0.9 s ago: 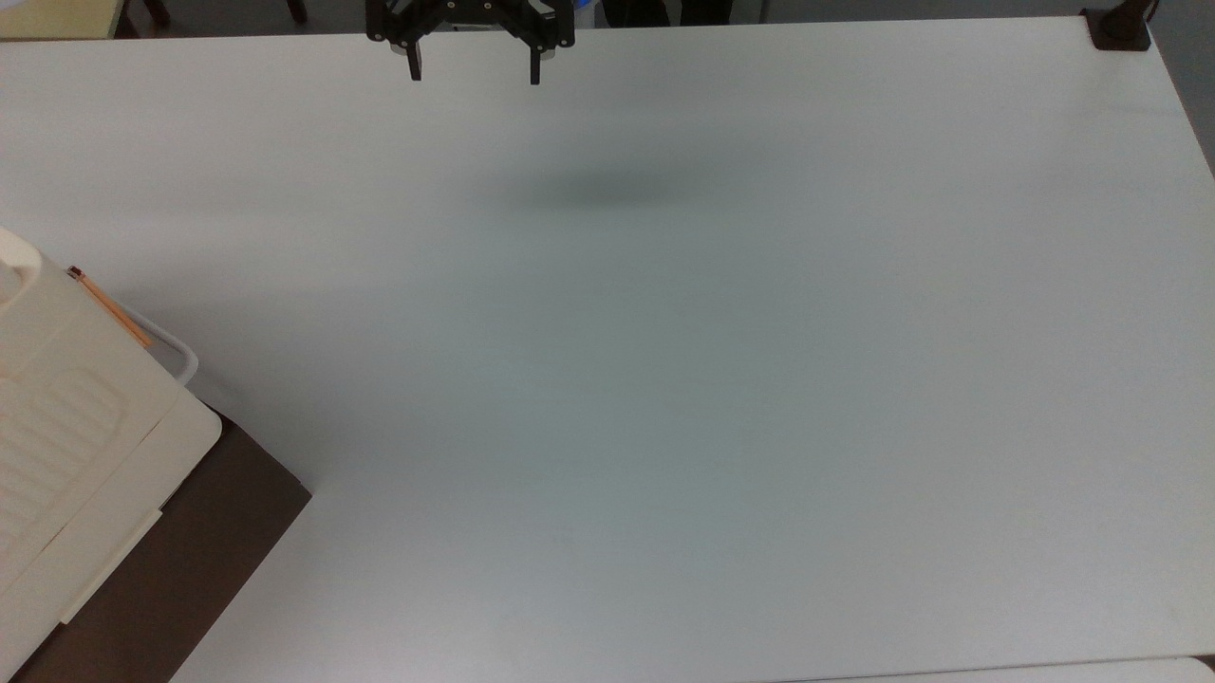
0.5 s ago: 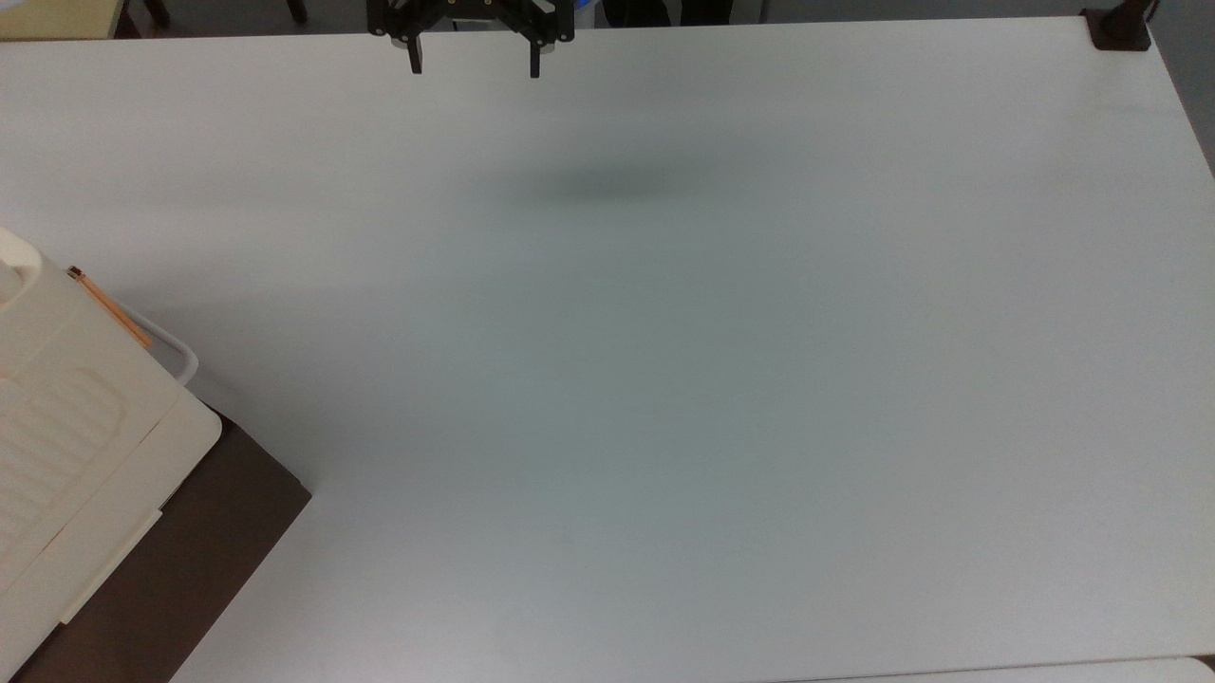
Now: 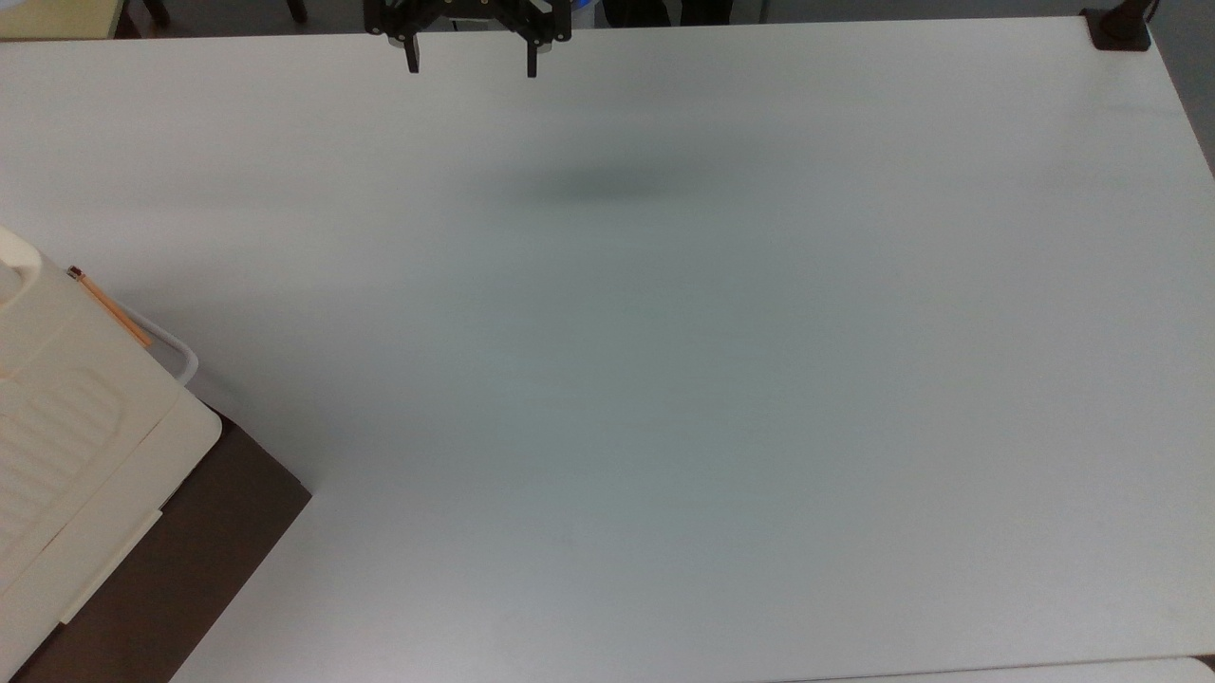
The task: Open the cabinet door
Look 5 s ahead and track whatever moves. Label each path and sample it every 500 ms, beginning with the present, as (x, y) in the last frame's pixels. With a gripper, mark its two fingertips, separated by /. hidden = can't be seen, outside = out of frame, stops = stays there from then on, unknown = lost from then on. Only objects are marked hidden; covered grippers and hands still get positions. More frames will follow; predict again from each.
cream cabinet door with orange handle: (23, 247) (23, 247) (23, 247) (23, 247) (23, 247) (23, 247) (23, 247) (28, 240) (50, 192) (64, 147) (66, 127)
gripper: (423, 70)/(530, 72) (351, 108)/(456, 134) (214, 166)/(306, 210) (92, 211)/(182, 263) (51, 247)/(143, 300) (48, 274)/(113, 312) (79, 298)/(106, 313) (96, 299)/(111, 307) (170, 202)/(200, 216) (205, 73)/(303, 102) outside

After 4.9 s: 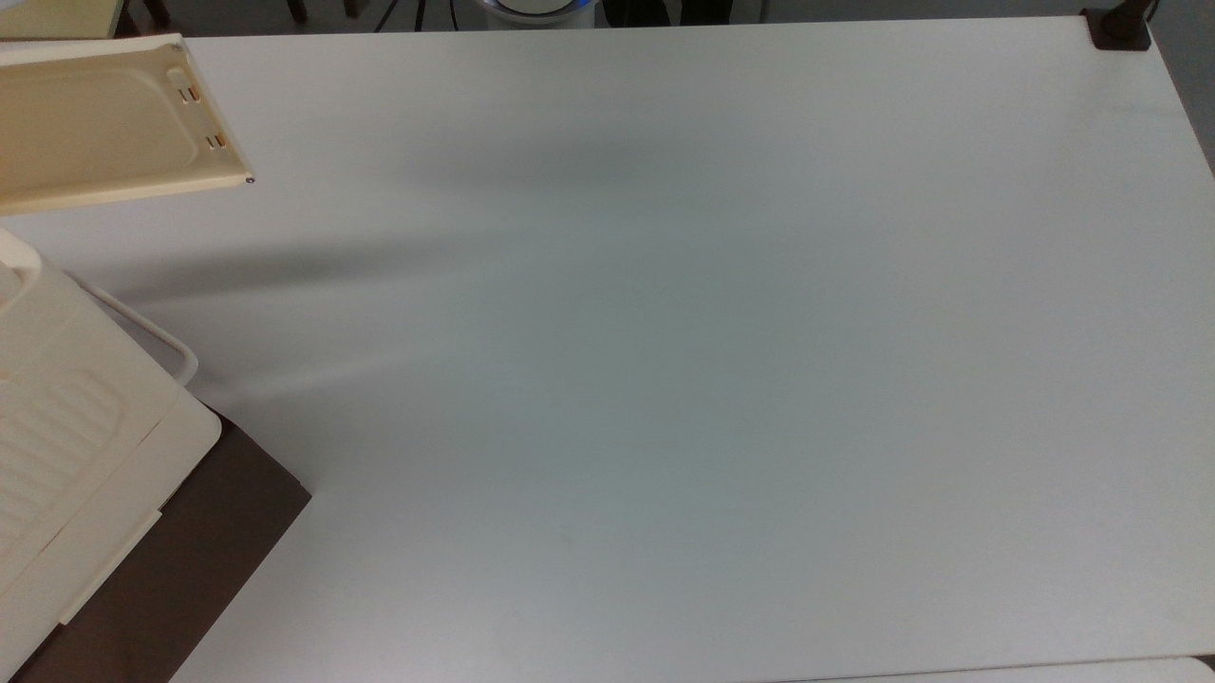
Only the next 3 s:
cream cabinet door with orange handle: (66, 127) (66, 123) (60, 102) (35, 68) (10, 38) stops
gripper: outside/(353, 12) outside/(272, 16) (106, 67)/(226, 96) (123, 35)/(243, 50) (239, 63)/(354, 70) (371, 86)/(482, 84) (423, 69)/(531, 74)

